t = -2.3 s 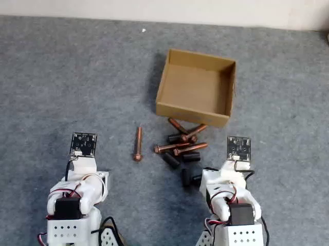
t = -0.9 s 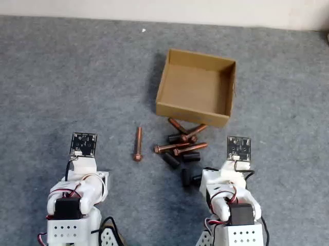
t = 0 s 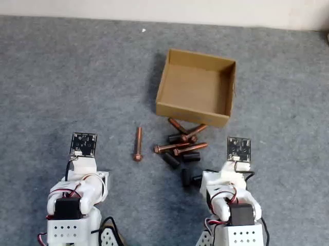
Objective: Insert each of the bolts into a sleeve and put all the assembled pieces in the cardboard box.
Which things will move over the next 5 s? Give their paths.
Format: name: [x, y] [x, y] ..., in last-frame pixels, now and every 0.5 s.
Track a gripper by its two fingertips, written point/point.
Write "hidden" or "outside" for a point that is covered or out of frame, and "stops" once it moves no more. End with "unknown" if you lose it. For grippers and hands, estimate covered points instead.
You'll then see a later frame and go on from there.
black sleeve: [186, 178] [186, 178] [186, 178] [186, 178] hidden [186, 178] hidden [210, 141] stops
left gripper: [86, 173]/[91, 173] [86, 173]/[91, 173] [86, 173]/[91, 173] [86, 173]/[91, 173] [86, 173]/[91, 173] [86, 173]/[91, 173] [86, 173]/[91, 173] [85, 172]/[90, 172] [73, 165]/[85, 165] [84, 153]/[108, 157] [119, 145]/[151, 151]
right gripper: [207, 170]/[213, 171] [198, 170]/[208, 171] [189, 171]/[204, 171] [181, 174]/[199, 173] [179, 178]/[194, 177] [187, 172]/[197, 172] [198, 157]/[208, 158] [204, 141]/[215, 145] [205, 137]/[216, 142] stops

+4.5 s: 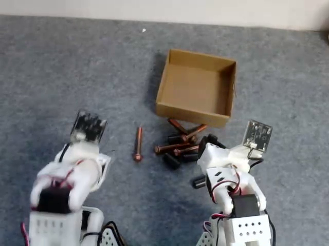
copper bolt: [138, 145] [138, 145] [137, 141] [133, 137] [125, 134] [117, 132] stops
left gripper: [84, 153]/[108, 157] [119, 145]/[151, 151] [126, 140]/[145, 144] [130, 136]/[137, 138] [123, 135]/[127, 133] [115, 135]/[118, 129] [111, 136]/[116, 125] [109, 136]/[138, 108] [97, 122]/[135, 121] [92, 114]/[115, 135] [100, 117]/[104, 136]

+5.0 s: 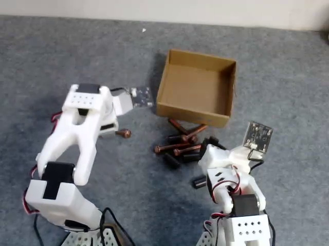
copper bolt: [114, 132] [114, 132] hidden hidden [105, 109] [106, 104] [124, 105] [137, 108] [144, 110] [149, 123] [155, 135]
black sleeve: [211, 143] [211, 142] [211, 142] [208, 143] [189, 141] [166, 138] [153, 134] [150, 133] [152, 133] [152, 133] [155, 135]
left gripper: [100, 117]/[104, 136] [116, 127]/[117, 137] [113, 127]/[114, 135] [106, 120]/[110, 125] [100, 107]/[108, 107] [98, 97]/[107, 94] [114, 97]/[125, 94] [128, 99]/[139, 98] [135, 101]/[147, 100] [138, 112]/[157, 116] [135, 119]/[161, 125]
right gripper: [206, 139]/[217, 144] [206, 138]/[217, 143] [206, 138]/[217, 143] [203, 139]/[213, 143] [183, 139]/[194, 139] [159, 137]/[172, 133] [145, 134]/[158, 128] [142, 133]/[154, 125] [144, 133]/[156, 124] [145, 132]/[157, 123] [147, 132]/[161, 124]

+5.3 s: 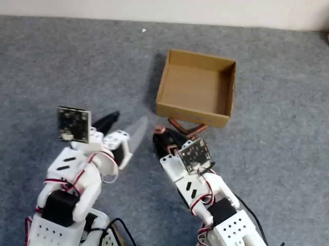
copper bolt: [163, 139] [193, 133] [203, 119] [209, 104] [215, 88] hidden [218, 89] stops
black sleeve: [163, 138] [193, 132] hidden hidden hidden hidden [217, 91] stops
black sleeve: hidden [202, 181] [202, 181] [202, 181] [202, 181] [202, 181] [202, 181] [201, 181] [200, 181] [202, 184] [205, 188]
left gripper: [119, 112]/[146, 117] [89, 131]/[98, 131] [84, 136]/[89, 134] [84, 136]/[90, 134] [85, 136]/[90, 134] [85, 136]/[90, 134] [85, 137]/[91, 135] [85, 137]/[90, 136] [85, 137]/[90, 136] [85, 137]/[91, 136] [96, 137]/[106, 139]
right gripper: [155, 136]/[168, 130] [185, 129]/[198, 126] [197, 117]/[209, 115] [203, 103]/[215, 102] [210, 89]/[222, 90] [205, 115]/[223, 105] [191, 157]/[204, 143] [188, 164]/[197, 152] [189, 162]/[195, 153] [203, 159]/[210, 151] [222, 149]/[233, 147]

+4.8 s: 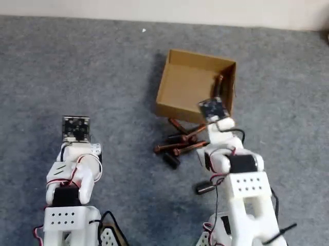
copper bolt: [172, 147] [172, 147] [172, 147] [172, 147] [168, 147] [152, 141] [143, 137] stops
left gripper: [85, 137]/[91, 136] [111, 137]/[128, 142] [132, 141]/[152, 149] [148, 143]/[162, 151] [155, 143]/[163, 150] [141, 134]/[147, 135] [131, 130]/[139, 126] [130, 132]/[142, 125] [129, 135]/[145, 124] stops
right gripper: [216, 152]/[227, 148] [231, 145]/[242, 145] [238, 140]/[248, 142] stops

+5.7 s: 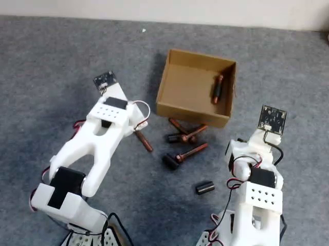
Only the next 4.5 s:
copper bolt: [140, 137] [139, 137] [135, 134] [128, 130] [122, 126] [122, 122] [120, 117] [122, 117] [137, 126] [137, 133]
black sleeve: [243, 145] [242, 145] [233, 143] [217, 138] [201, 133] [169, 148] [161, 153] [159, 154] [156, 156] [156, 153]
left gripper: [127, 132]/[141, 124] [130, 131]/[139, 126] [127, 130]/[135, 126] [121, 127]/[130, 123] [116, 124]/[124, 121] [114, 118]/[123, 114] [113, 114]/[121, 109] [114, 113]/[123, 108] [130, 120]/[139, 116] [130, 126]/[139, 122]
right gripper: [237, 142]/[248, 144] [237, 143]/[247, 145] [227, 140]/[238, 141] [210, 136]/[222, 135] [193, 131]/[206, 129] [162, 150]/[173, 142] [154, 156]/[164, 148] [151, 156]/[162, 147] [148, 158]/[157, 150] [148, 155]/[157, 146]

